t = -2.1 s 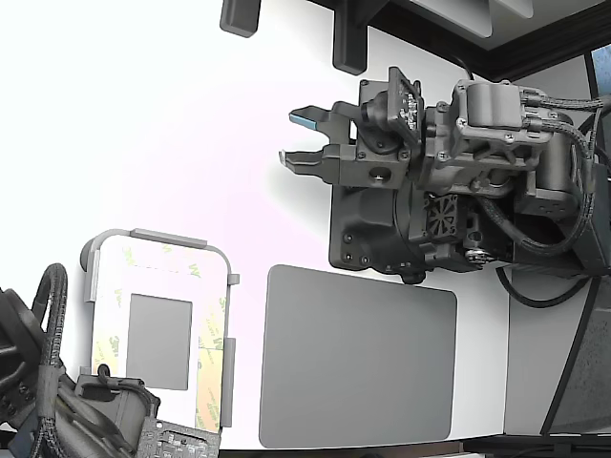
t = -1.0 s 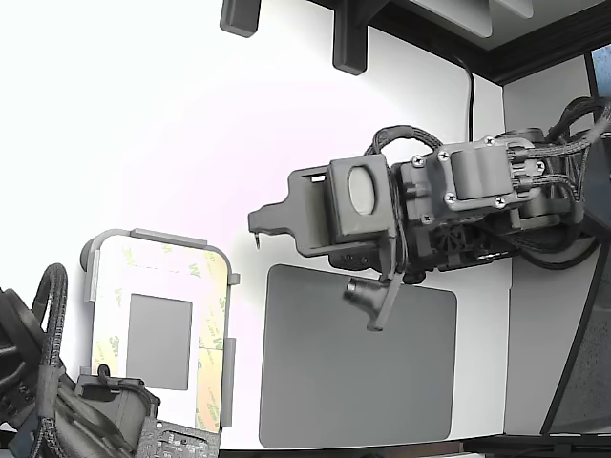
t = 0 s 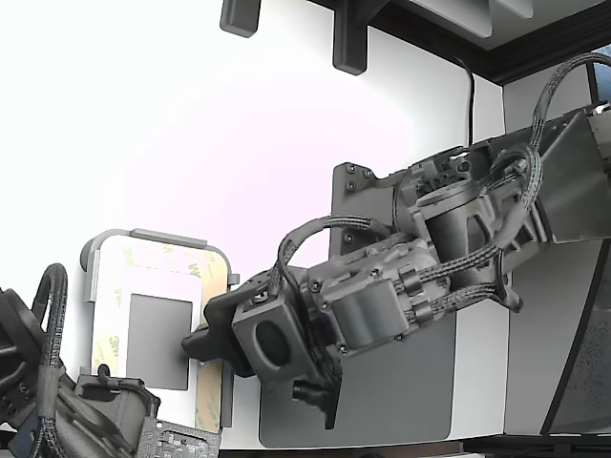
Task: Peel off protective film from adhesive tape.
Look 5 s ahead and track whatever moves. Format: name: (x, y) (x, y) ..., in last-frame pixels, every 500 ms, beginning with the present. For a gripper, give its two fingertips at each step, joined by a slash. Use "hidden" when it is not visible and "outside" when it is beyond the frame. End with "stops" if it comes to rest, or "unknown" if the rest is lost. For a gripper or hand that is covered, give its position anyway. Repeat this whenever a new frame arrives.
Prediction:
right gripper: (183, 345)/(200, 360) (175, 376)/(189, 387) (172, 395)/(185, 403) (168, 406)/(183, 412) (171, 411)/(186, 416) (170, 411)/(185, 416) (171, 410)/(186, 415) (172, 410)/(187, 416) stops

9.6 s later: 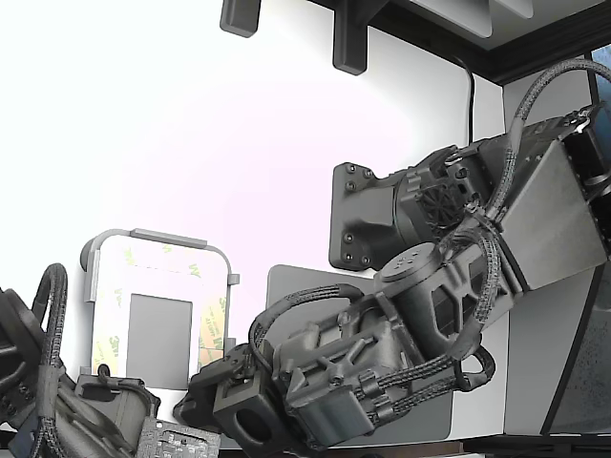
right gripper: (173, 412)/(187, 417) (172, 412)/(187, 417) (171, 412)/(186, 417) (173, 413)/(188, 418) (176, 414)/(191, 418) (179, 415)/(193, 419) (182, 414)/(196, 418) (185, 414)/(198, 418) (186, 413)/(200, 418) (185, 411)/(199, 416) (183, 408)/(197, 414)

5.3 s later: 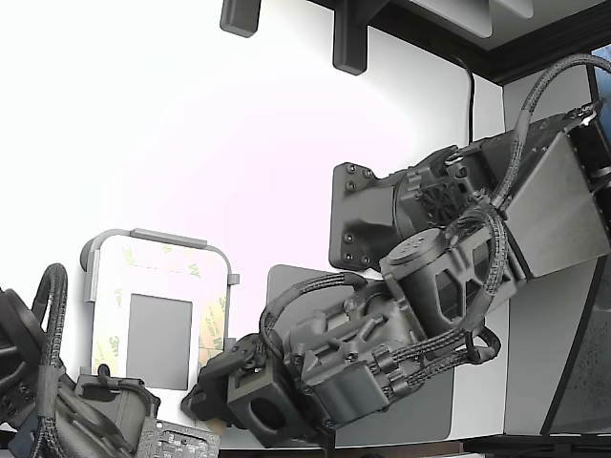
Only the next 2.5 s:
right gripper: (181, 406)/(196, 412) (216, 360)/(229, 372) (251, 315)/(263, 331) (285, 269)/(296, 291) (289, 187)/(292, 221) (292, 122)/(289, 164)

